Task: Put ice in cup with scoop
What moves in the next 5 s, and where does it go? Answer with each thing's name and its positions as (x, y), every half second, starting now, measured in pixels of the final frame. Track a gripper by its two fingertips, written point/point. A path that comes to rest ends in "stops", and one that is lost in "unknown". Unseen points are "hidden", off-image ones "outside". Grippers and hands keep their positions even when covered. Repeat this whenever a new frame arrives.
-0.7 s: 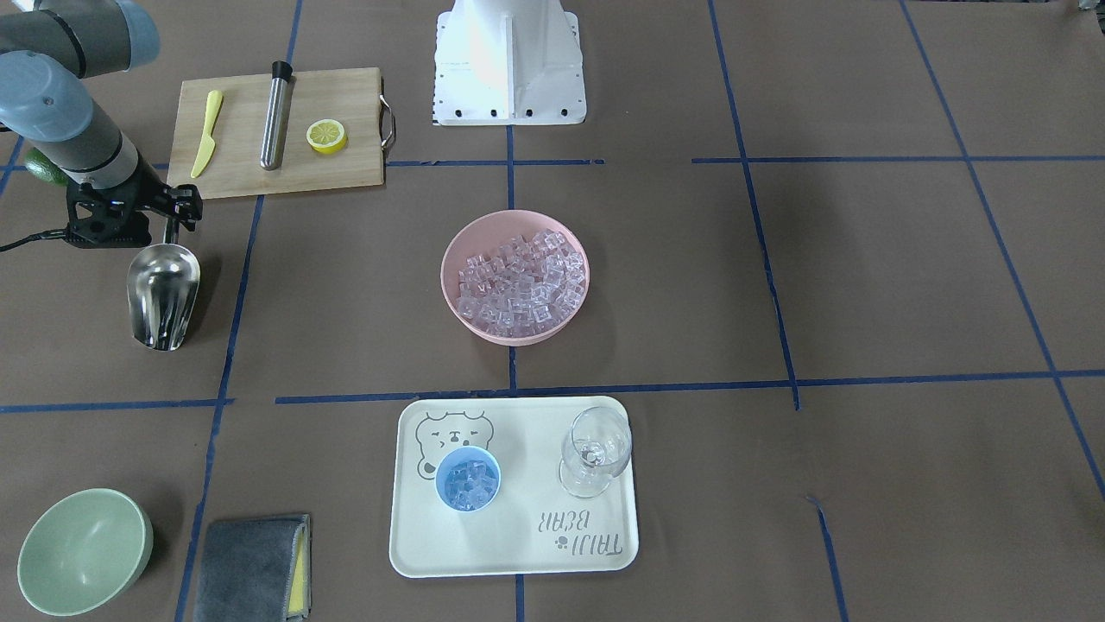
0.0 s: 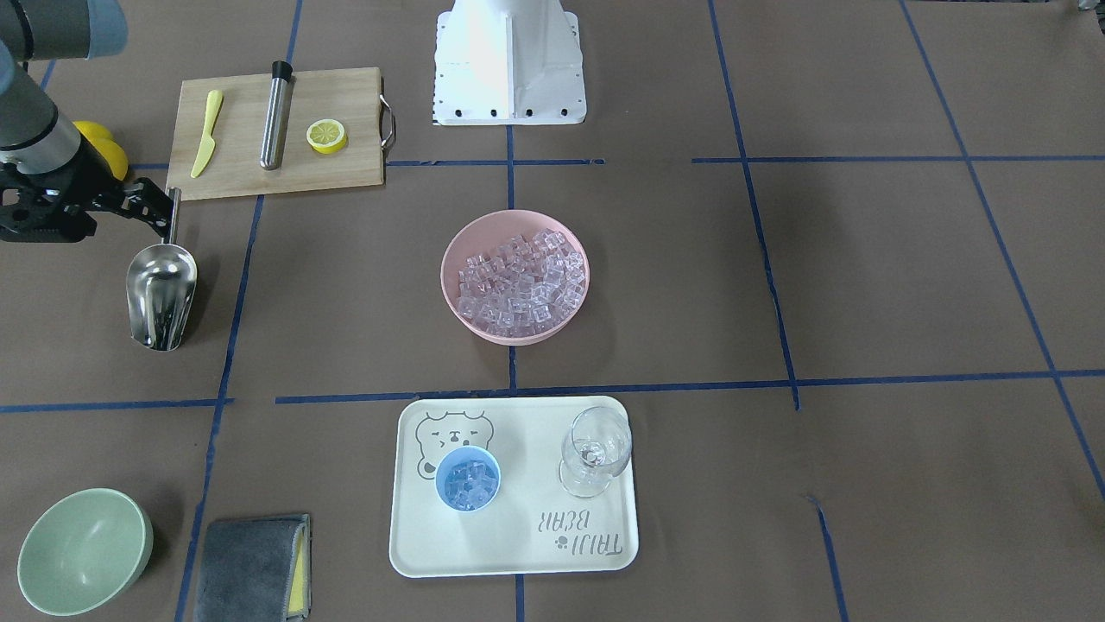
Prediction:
robot's right gripper: (165, 232)/(98, 231) (58, 244)/outside outside outside outside outside outside outside outside outside outside

